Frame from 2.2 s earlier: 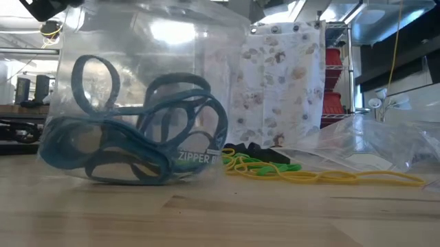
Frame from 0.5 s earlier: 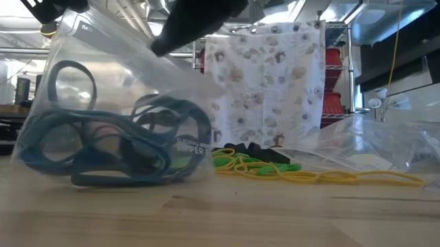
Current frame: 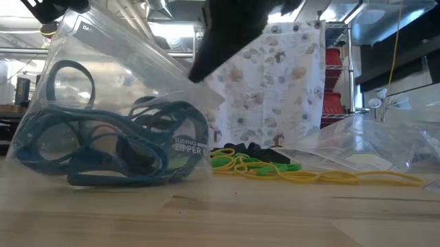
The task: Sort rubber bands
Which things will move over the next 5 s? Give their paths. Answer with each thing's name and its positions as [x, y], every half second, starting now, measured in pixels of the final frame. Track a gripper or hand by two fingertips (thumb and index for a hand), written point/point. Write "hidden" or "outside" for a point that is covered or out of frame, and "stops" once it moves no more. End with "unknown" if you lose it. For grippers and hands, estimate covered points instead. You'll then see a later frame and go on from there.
clear zipper bag with teal rubber bands: [111, 110] [111, 110] [88, 117] [63, 115] [47, 125] [47, 137] [47, 144] stops
empty clear zipper bag: [349, 146] [349, 146] [349, 146] [349, 146] [349, 146] [349, 146] [349, 146] [350, 147] [351, 148] [351, 150] [340, 148]
robot's left gripper: [79, 6]/[79, 6] [80, 5]/[80, 5] [68, 41]/[68, 41] [43, 52]/[43, 52] [26, 72]/[28, 72] [70, 35]/[74, 27] [137, 2]/outside [161, 50]/[166, 36] [182, 72]/[190, 62] stops
robot's right gripper: [197, 83]/[197, 83] [226, 97]/[225, 96] [236, 69]/[235, 70] [330, 74]/[310, 75] [416, 146]/[384, 139] [384, 59]/[362, 62] [353, 69]/[343, 67] [308, 127]/[309, 126] [312, 162]/[313, 157] [312, 167]/[312, 166] [298, 136]/[298, 136]

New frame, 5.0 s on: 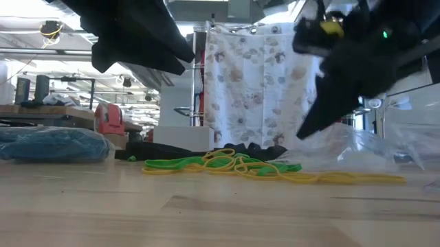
empty clear zipper bag: [340, 148] [340, 149] [341, 150] [331, 147] [321, 144] [301, 133] [243, 100] [205, 94] [197, 95] [193, 91] [205, 90]
robot's left gripper: [183, 72]/[191, 61] [182, 71]/[190, 61] [182, 71]/[189, 61] [181, 72]/[189, 62] [181, 72]/[189, 62] [182, 71]/[189, 60] [194, 51]/[203, 39] [201, 46]/[211, 34] [195, 40]/[205, 27] [175, 27]/[185, 14] [176, 39]/[186, 29]
robot's right gripper: [298, 136]/[298, 136] [304, 137]/[304, 136] [306, 152]/[307, 147] [316, 168]/[317, 161] [320, 165]/[320, 165] [284, 127]/[284, 127] [230, 61]/[231, 61] [216, 56]/[216, 56] [204, 66]/[204, 66] [200, 57]/[200, 57] [199, 42]/[199, 42]

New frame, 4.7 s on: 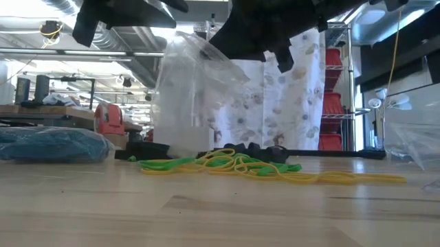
empty clear zipper bag: [192, 91] [213, 89] [226, 90] [210, 100] [208, 100] [208, 101] [208, 102] [202, 98] [176, 89] [149, 84] [142, 100]
robot's left gripper: [177, 23]/[187, 9] [177, 42]/[187, 33] [180, 65]/[189, 57] [166, 63]/[176, 52] [180, 70]/[191, 60] [165, 88]/[176, 80] [181, 78]/[192, 69] [175, 85]/[181, 81] [156, 69]/[156, 69] [141, 32]/[141, 31] [121, 65]/[121, 65]
robot's right gripper: [203, 56]/[203, 56] [199, 34]/[199, 34] [203, 61]/[203, 61] [196, 74]/[196, 74] [195, 72]/[195, 72] [195, 71]/[195, 71] [194, 70]/[194, 70] [191, 63]/[191, 63] [191, 65]/[191, 65] [175, 67]/[175, 67] [181, 91]/[181, 91]

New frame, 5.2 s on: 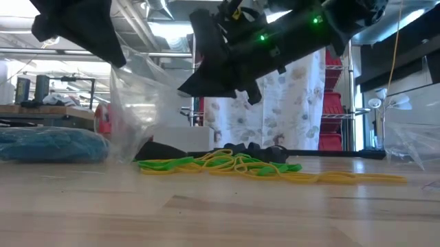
empty clear zipper bag: [142, 101] [131, 92] [132, 92] [139, 86] [154, 76] [162, 75] [169, 74] [166, 79] [148, 93] [140, 110] [152, 115]
robot's left gripper: [122, 65]/[122, 65] [121, 66]/[121, 66] [122, 65]/[122, 65] [123, 64]/[123, 64] [165, 49]/[165, 49] [175, 47]/[175, 47] [181, 40]/[181, 40] [176, 39]/[176, 39] [134, 58]/[134, 58] [107, 99]/[107, 99] [112, 98]/[115, 97]
robot's right gripper: [181, 94]/[182, 95] [235, 97]/[240, 97] [266, 128]/[270, 124] [247, 121]/[250, 123] [177, 40]/[187, 54] [182, 52]/[194, 62] [179, 44]/[191, 56] [200, 86]/[200, 87] [180, 99]/[180, 99] [175, 120]/[175, 120] [175, 122]/[175, 122]

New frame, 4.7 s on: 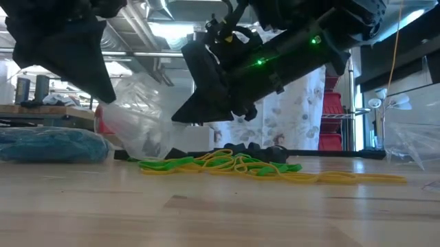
empty clear zipper bag: [140, 118] [159, 113] [161, 113] [154, 114] [147, 115] [140, 113] [137, 114] [134, 117] [132, 113] stops
gloved human hand: outside outside outside outside outside outside outside outside [16, 93]/[21, 90] [38, 93]/[44, 91] [51, 95]/[58, 94]
robot's left gripper: [109, 103]/[109, 103] [113, 83]/[120, 79] [149, 68]/[160, 58] [154, 97]/[166, 93] [153, 109]/[154, 109] [136, 76]/[136, 76] [120, 94]/[120, 94] [125, 98]/[125, 98] [125, 97]/[125, 97] [129, 96]/[129, 96] [134, 94]/[134, 94]
robot's right gripper: [176, 122]/[176, 122] [175, 122]/[175, 122] [175, 122]/[175, 122] [175, 123]/[175, 123] [177, 127]/[178, 127] [167, 108]/[167, 108] [165, 140]/[166, 140] [165, 127]/[172, 129] [233, 100]/[237, 98] [283, 144]/[286, 139] [278, 159]/[283, 157]

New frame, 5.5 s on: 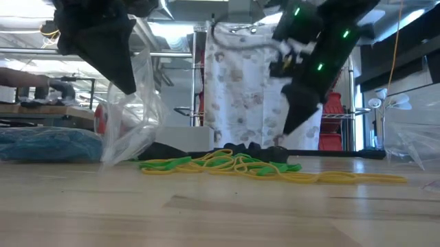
empty clear zipper bag: [132, 113] [133, 113] [133, 113] [137, 113] [140, 110] [143, 106] [145, 108] stops
black rubber band: [261, 154] [261, 154] [261, 154] [280, 126] [271, 110] [261, 95] [302, 118] [288, 93] [329, 125] [335, 142] [341, 158]
wide black rubber band: [172, 152] [172, 152] [172, 152] [183, 152] [190, 148] [197, 143] [201, 153] [181, 149] [170, 163] stops
gloved human hand: [65, 96]/[72, 97] [44, 64]/[51, 62] [4, 96]/[10, 93] outside outside outside outside outside outside outside outside
robot's left gripper: [132, 94]/[132, 94] [133, 94]/[133, 94] [134, 93]/[134, 93] [136, 93]/[136, 93] [141, 91]/[141, 91] [142, 91]/[142, 91] [145, 91]/[146, 91] [147, 90]/[147, 90] [147, 90]/[147, 90] [147, 90]/[147, 90] [150, 88]/[151, 88]
robot's right gripper: [285, 132]/[285, 132] [283, 134]/[286, 134] [272, 163]/[276, 162] [279, 102]/[279, 102] [285, 71]/[285, 71] [261, 62]/[261, 62] [285, 68]/[285, 69] [302, 92]/[302, 92] [318, 102]/[318, 102] [332, 144]/[332, 143] [345, 148]/[335, 141]

